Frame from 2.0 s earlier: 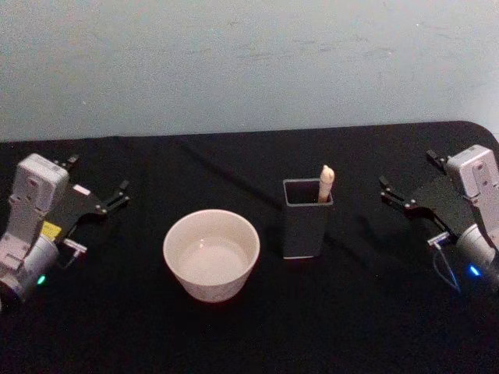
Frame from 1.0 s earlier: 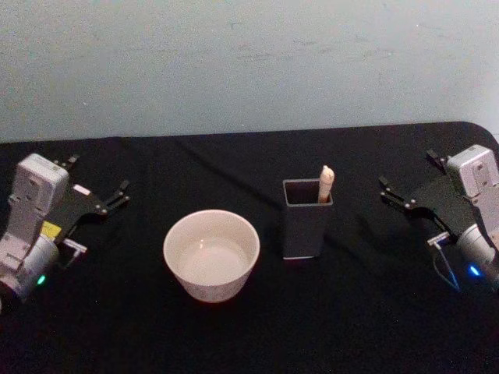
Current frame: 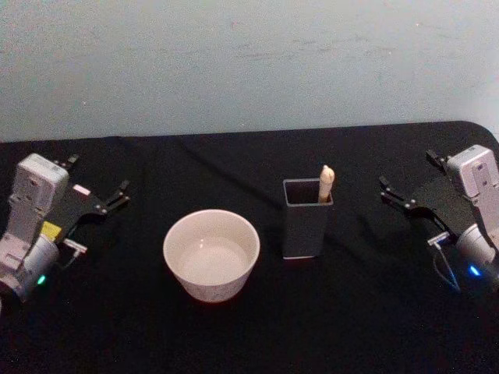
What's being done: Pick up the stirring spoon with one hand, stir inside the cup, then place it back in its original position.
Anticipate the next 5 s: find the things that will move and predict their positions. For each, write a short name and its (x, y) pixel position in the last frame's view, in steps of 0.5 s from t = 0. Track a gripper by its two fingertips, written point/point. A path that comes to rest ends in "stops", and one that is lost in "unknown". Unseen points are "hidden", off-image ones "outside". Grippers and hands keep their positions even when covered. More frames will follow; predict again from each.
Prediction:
metal spoon with beige handle: (318, 206) (318, 206) (318, 206) (318, 206) (318, 206) (318, 206) (318, 206) (320, 206) (321, 206) (321, 201) (320, 178)
robot's right gripper: (386, 181)/(430, 156) (386, 181)/(430, 156) (376, 184)/(419, 159) (353, 198)/(392, 171) (320, 197)/(357, 170) (305, 185)/(343, 160) (303, 184)/(341, 159) (308, 179)/(335, 162) (318, 175)/(328, 168) (317, 172)/(326, 166) (316, 144)/(325, 138)

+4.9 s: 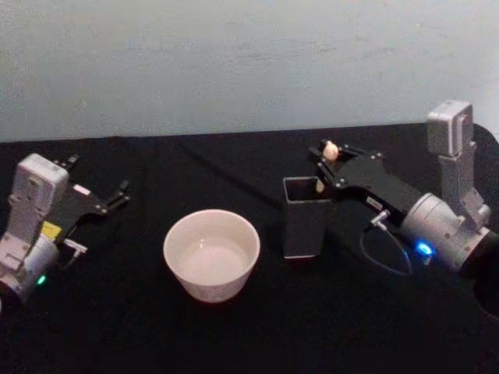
metal spoon with beige handle: (320, 186) (318, 150) (296, 126) (245, 163) (231, 206) (223, 212) (217, 219) (220, 233) (218, 243) (220, 219) (235, 221)
robot's right gripper: (315, 151)/(323, 146) (321, 110)/(330, 104) (294, 89)/(303, 82) (237, 129)/(245, 121) (219, 175)/(226, 166) (207, 186)/(214, 177) (207, 185)/(214, 176) (224, 197)/(231, 189) (203, 216)/(210, 206) (207, 189)/(214, 180) (223, 192)/(230, 184)

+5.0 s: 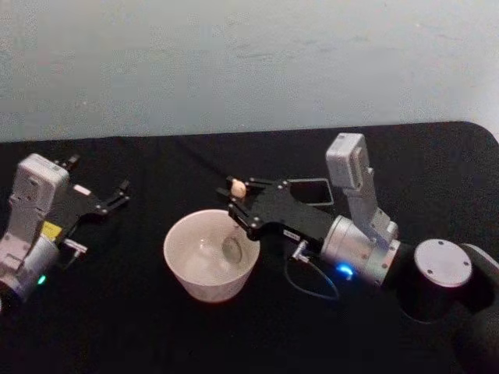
metal spoon with beige handle: (235, 221) (228, 239) (215, 230) (227, 221) (236, 228) (225, 240) (214, 229) (221, 217) (234, 222) (227, 236) (218, 233)
robot's right gripper: (223, 192)/(230, 184) (213, 216)/(219, 207) (198, 197)/(205, 188) (211, 186)/(219, 178) (229, 195)/(236, 187) (210, 223)/(217, 214) (196, 197)/(203, 189) (209, 186)/(216, 178) (223, 191)/(231, 183) (217, 211)/(224, 202) (193, 208)/(200, 199)

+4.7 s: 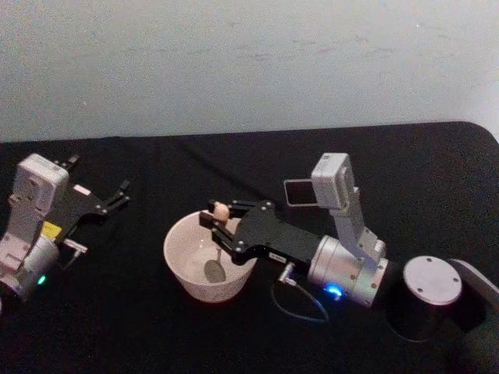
metal spoon with beige handle: (218, 243) (218, 227) (227, 206) (250, 181) (274, 155) (293, 142) (306, 150) (319, 157) (315, 174) (309, 189) (307, 195)
robot's right gripper: (204, 216)/(211, 207) (196, 195)/(203, 187) (207, 185)/(214, 177) (222, 163)/(229, 155) (250, 125)/(257, 116) (306, 99)/(313, 90) (325, 108)/(332, 99) (319, 123)/(326, 115) (309, 143)/(315, 136) (300, 160)/(307, 153) (298, 165)/(305, 159)

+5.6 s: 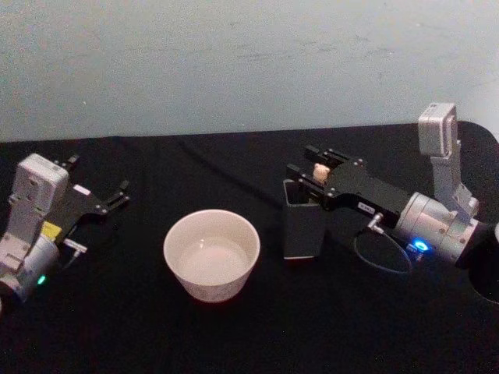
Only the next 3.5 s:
robot's right gripper: (292, 168)/(309, 153) (286, 175)/(316, 147) (303, 118)/(338, 91) (344, 115)/(388, 100) (334, 160)/(375, 145) (335, 157)/(376, 143) stops

